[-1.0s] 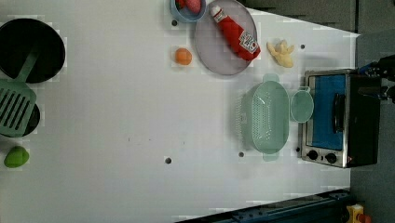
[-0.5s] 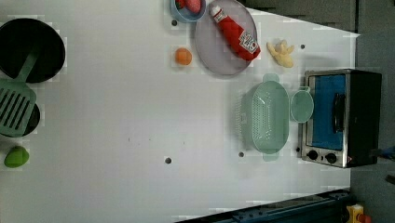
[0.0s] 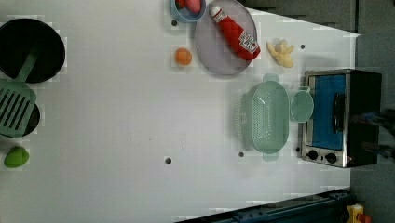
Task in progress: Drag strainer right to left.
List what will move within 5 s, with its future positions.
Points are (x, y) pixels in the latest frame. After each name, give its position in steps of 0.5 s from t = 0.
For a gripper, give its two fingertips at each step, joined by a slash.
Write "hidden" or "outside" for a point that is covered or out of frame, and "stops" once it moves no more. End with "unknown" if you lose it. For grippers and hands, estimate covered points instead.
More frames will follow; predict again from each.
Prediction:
green oval strainer: (267, 118) (267, 118) (266, 118) (265, 118) (263, 119) (250, 123) (228, 125) (205, 127) (185, 129) (167, 126) (148, 123)
black robot gripper: (350, 118)/(362, 145) (271, 119)/(281, 143) (257, 113)/(264, 139) (253, 112)/(256, 138) (251, 110)/(253, 136) (235, 112)/(238, 140) (210, 114)/(213, 143) (184, 115)/(187, 145) (161, 114)/(165, 144) (143, 112)/(146, 143) (120, 110)/(123, 144)

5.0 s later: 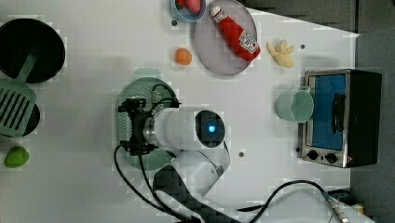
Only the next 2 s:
black robot gripper: (118, 110)/(121, 144) (148, 119)/(155, 152) (246, 93)/(254, 127) (339, 69)/(346, 108) outside

